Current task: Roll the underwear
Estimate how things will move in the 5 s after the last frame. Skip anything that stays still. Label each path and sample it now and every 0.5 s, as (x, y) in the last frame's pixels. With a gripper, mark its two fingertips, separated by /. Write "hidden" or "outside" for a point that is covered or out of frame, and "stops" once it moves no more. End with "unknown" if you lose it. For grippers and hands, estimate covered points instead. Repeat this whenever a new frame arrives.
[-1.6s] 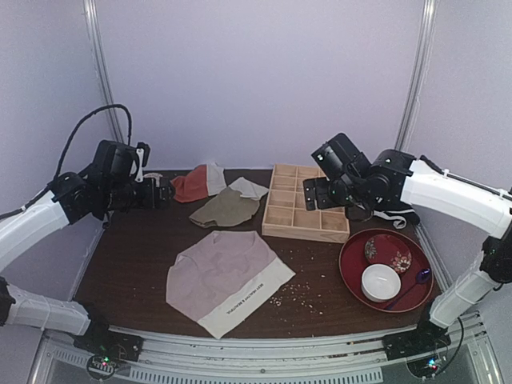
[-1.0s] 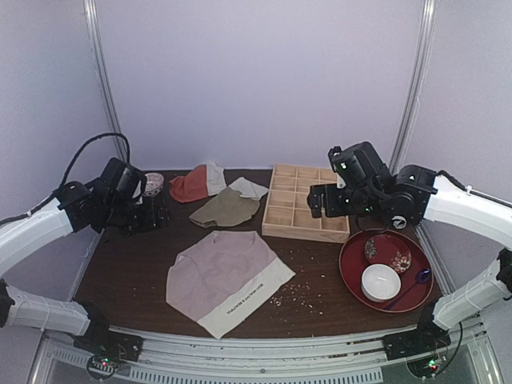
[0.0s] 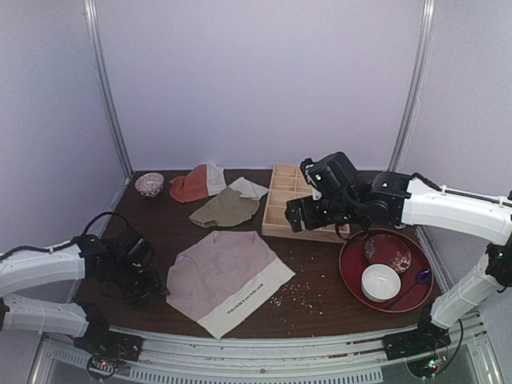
left gripper: (169, 291)/(162, 300) (170, 291)/(165, 298) (171, 291)/(169, 297) (171, 290)/(170, 294) (170, 290)/(170, 294) (170, 290)/(170, 294) (170, 290)/(170, 294) (173, 285)/(170, 290) (179, 273)/(171, 280) (176, 282)/(164, 291) (176, 293)/(165, 301)
right gripper: (294, 231)/(287, 216) (288, 244)/(278, 229) (282, 257)/(269, 242) (262, 308)/(245, 293) (235, 339)/(217, 325) (226, 342)/(211, 333) (223, 339)/(212, 332) (221, 333)/(215, 329) (225, 324)/(219, 320) (226, 319)/(221, 315) (226, 318)/(222, 314)

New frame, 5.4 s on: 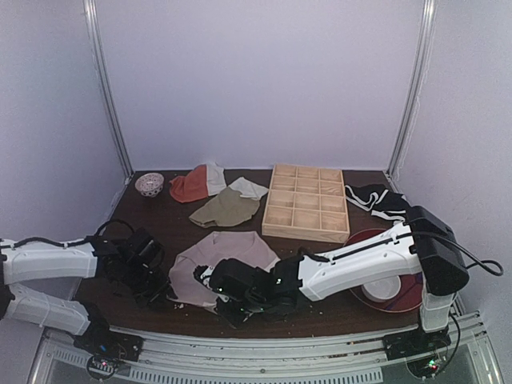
pink underwear with cream waistband: (227, 275) (232, 273) (236, 270) (239, 267) (241, 264) stops
left gripper: (177, 298)/(171, 301) (183, 277)/(180, 281) (204, 255)/(200, 258) (229, 240)/(225, 242) (244, 230)/(240, 233) (250, 229)/(246, 231) (251, 232)/(247, 234) (253, 235)/(249, 237) (254, 232)/(247, 236) (255, 226)/(242, 234) (254, 229)/(240, 237)
right gripper: (226, 318)/(222, 314) (228, 318)/(224, 314) (245, 315)/(240, 311) (261, 300)/(256, 297) (271, 288)/(267, 285) (279, 283)/(275, 280) (283, 279)/(279, 276) (287, 281)/(283, 279) (289, 277)/(284, 273) (292, 273)/(283, 265) (292, 275)/(284, 268)

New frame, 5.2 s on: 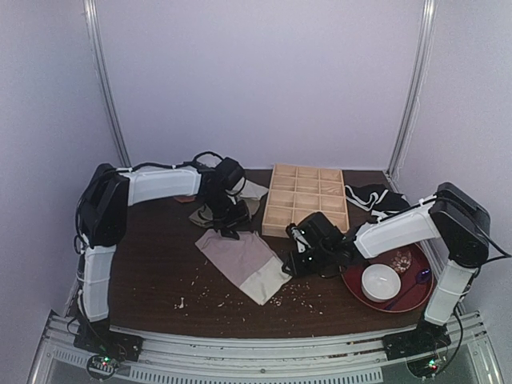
pink underwear with cream waistband: (245, 262) (247, 266) (243, 277) (242, 279) (242, 279) (242, 279) (242, 279) (243, 279) (244, 278) stops
left gripper: (253, 231)/(238, 239) (252, 234)/(237, 242) (241, 233)/(226, 242) (234, 241)/(216, 248) (233, 247)/(215, 254) (231, 250)/(213, 254) (237, 257)/(217, 262) (258, 273)/(239, 277) (275, 288)/(257, 290) (280, 297)/(266, 298) (280, 301)/(271, 302)
right gripper: (292, 276)/(284, 270) (293, 282)/(287, 277) (283, 304)/(274, 296) (283, 286)/(274, 277) (276, 262)/(267, 255) (273, 265)/(264, 261) (273, 266)/(268, 262) (272, 263)/(268, 259) (273, 257)/(269, 254) (274, 252)/(270, 249) (275, 252)/(271, 249)

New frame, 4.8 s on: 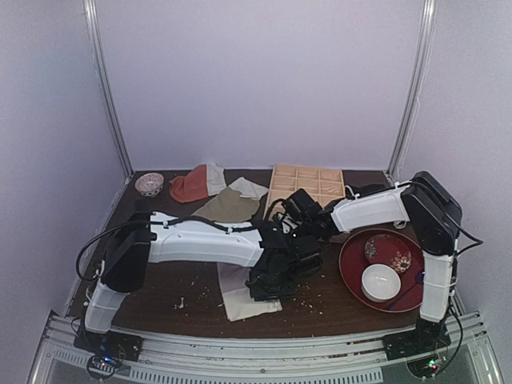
pink underwear with cream waistband: (247, 277) (247, 277) (247, 277) (247, 278) (239, 278) (231, 277) (228, 278) (225, 279) (223, 280) stops
left gripper: (280, 299)/(270, 301) (280, 303)/(273, 305) (280, 307)/(275, 309) (277, 309)/(273, 310) (262, 309)/(258, 310) (247, 309)/(243, 311) (232, 314)/(228, 316) (217, 318)/(213, 320) (215, 319)/(211, 322) stops
right gripper: (275, 252)/(271, 249) (275, 253)/(271, 250) (275, 254)/(271, 250) (273, 254)/(269, 250) (264, 254)/(260, 250) (254, 254)/(250, 251) (238, 256)/(234, 253) (224, 259)/(220, 256) (220, 263)/(216, 259) (215, 265)/(211, 262) (210, 264)/(206, 260)

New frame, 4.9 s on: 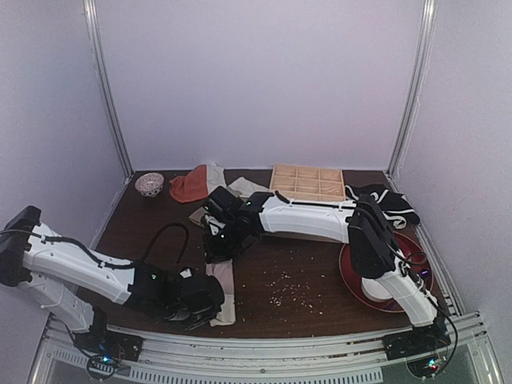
left gripper: (214, 319)/(210, 322) (215, 317)/(208, 323) (213, 303)/(203, 314) (218, 305)/(205, 314) (222, 307)/(206, 313) (225, 309)/(208, 314) (227, 313)/(210, 318) stops

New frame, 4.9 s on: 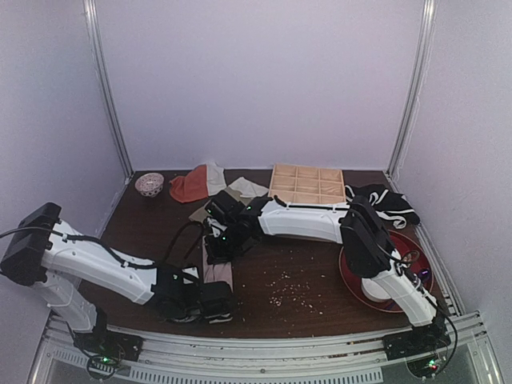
pink underwear with cream waistband: (218, 278) (218, 278) (219, 278) (222, 276) (226, 274) (230, 272) (229, 273) (227, 274) (225, 276) (224, 277) (222, 278)
left gripper: (225, 316)/(209, 320) (224, 317)/(208, 321) (230, 311)/(211, 316) (238, 309)/(220, 314) (246, 307)/(229, 311) (254, 305)/(238, 309) (253, 304)/(245, 308) (236, 311)/(231, 314) (226, 317)/(221, 320) (218, 321)/(214, 324) (215, 324)/(210, 326)
right gripper: (212, 265)/(208, 262) (212, 265)/(208, 262) (218, 262)/(214, 259) (230, 252)/(226, 249) (240, 249)/(236, 245) (249, 248)/(245, 245) (238, 249)/(234, 245) (228, 251)/(224, 248) (221, 254)/(217, 251) (215, 257)/(212, 254) (214, 258)/(210, 255)

